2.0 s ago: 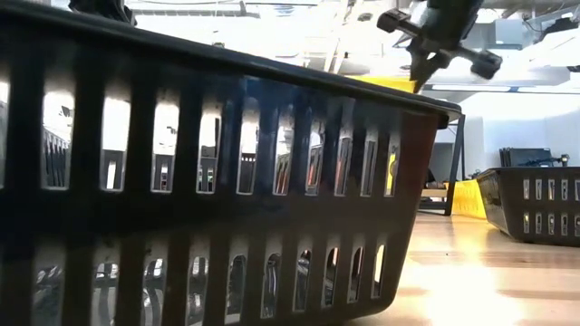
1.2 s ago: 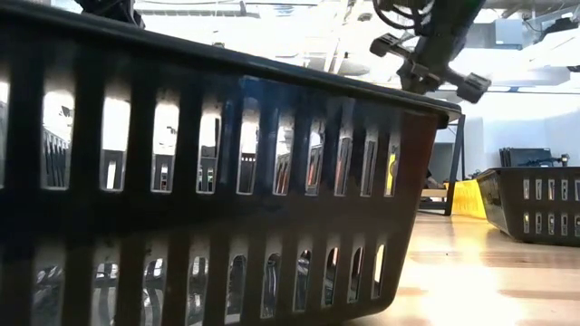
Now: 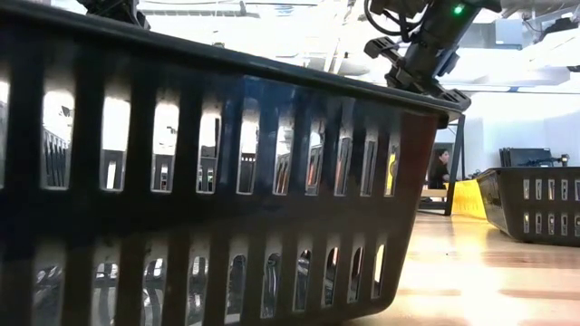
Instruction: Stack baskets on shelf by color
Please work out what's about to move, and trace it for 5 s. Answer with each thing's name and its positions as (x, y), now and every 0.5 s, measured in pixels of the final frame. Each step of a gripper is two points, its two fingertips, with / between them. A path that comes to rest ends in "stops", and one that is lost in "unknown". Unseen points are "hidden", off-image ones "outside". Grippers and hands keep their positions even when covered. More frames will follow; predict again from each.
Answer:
robot's left gripper: (163, 59)/(159, 54) (163, 59)/(159, 54) (170, 55)/(168, 50) (172, 64)/(168, 60) (172, 66)/(165, 62) (166, 67)/(157, 62) (163, 67)/(153, 63) (162, 68)/(152, 63) stops
robot's right gripper: (389, 112)/(389, 112) (394, 119)/(394, 120) (389, 87)/(389, 88) (404, 93)/(405, 93) (402, 87)/(402, 87) (413, 117)/(414, 117) (411, 109)/(411, 109) (398, 123)/(398, 123) (391, 132)/(391, 132) (402, 125)/(402, 125) (394, 108)/(395, 109)

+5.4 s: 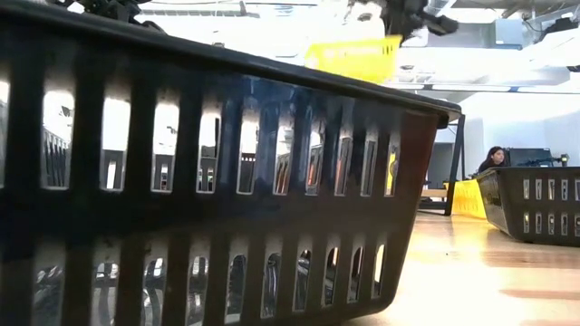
yellow slotted basket: (352, 65) (353, 84) (355, 102) (358, 108) hidden hidden hidden hidden (428, 182) (440, 196) (442, 198)
yellow slotted basket: (353, 60) (354, 79) (355, 98) (358, 103) hidden hidden hidden hidden (412, 132) (408, 129) (403, 127)
robot's left gripper: (160, 66)/(149, 61) (171, 67)/(166, 62) (173, 70)/(175, 65) stops
robot's right gripper: (382, 58)/(383, 58) (368, 59)/(368, 59) (364, 85)/(364, 85) (366, 88)/(366, 88) (362, 98)/(362, 98) (354, 110)/(353, 110) (358, 113)/(358, 113) (390, 128)/(390, 128) (390, 109)/(390, 109) (389, 103)/(389, 103) (373, 109)/(373, 109)

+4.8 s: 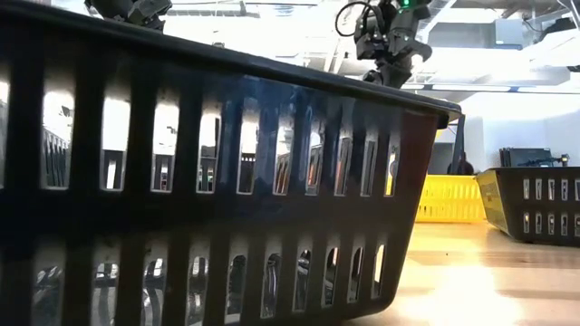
yellow slotted basket: (403, 127) hidden hidden (395, 176) (386, 179) stops
robot's right gripper: (382, 105)/(382, 105) (376, 124)/(375, 124) (373, 137)/(373, 137) (374, 160)/(374, 160) (369, 166)/(368, 167) (369, 168)/(368, 168) (356, 154)/(355, 153) (365, 99)/(364, 100) (401, 62)/(403, 66) (445, 91)/(449, 95) (469, 122)/(477, 123)

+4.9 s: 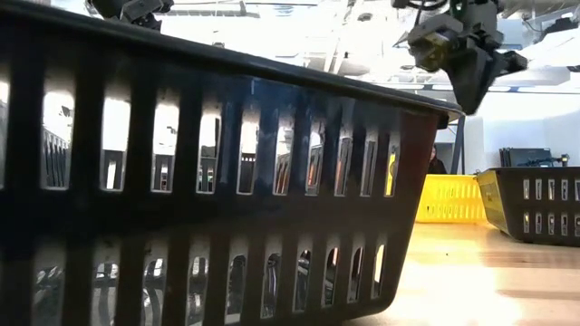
yellow slotted basket: (442, 198) (442, 198) (442, 198) (442, 198) (415, 156) (387, 115) hidden hidden hidden hidden hidden
robot's right gripper: (465, 114)/(471, 116) (483, 143)/(491, 144) (457, 148)/(480, 152) (466, 182)/(492, 179) (474, 199)/(482, 198) (424, 144)/(425, 144) (404, 81)/(404, 81) (396, 116)/(397, 116) (396, 136)/(396, 136) (399, 139)/(399, 139) (405, 140)/(405, 140)

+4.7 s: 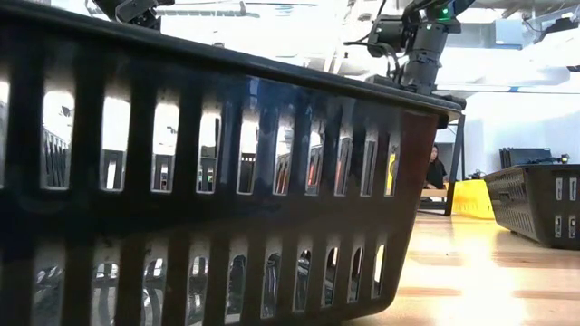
robot's right gripper: (399, 139)/(399, 139) (405, 140)/(406, 140) (402, 145)/(402, 145) (400, 157)/(400, 157) (384, 140)/(391, 141) (390, 128)/(397, 128) (360, 119)/(360, 120) (345, 124)/(345, 124) (318, 127)/(318, 127) (319, 141)/(319, 141) (321, 144)/(321, 144)

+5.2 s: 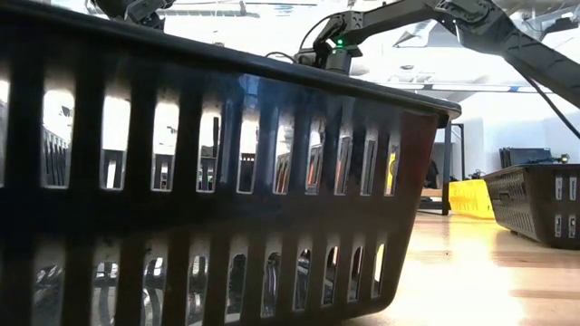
robot's right gripper: (325, 144)/(325, 144) (328, 157)/(328, 157) (332, 158)/(332, 158) (345, 159)/(345, 159) (345, 122)/(345, 122) (371, 122)/(371, 122) (390, 149)/(390, 149) (392, 155)/(392, 155) (402, 157)/(402, 157) (389, 111)/(389, 111) (350, 44)/(350, 44)

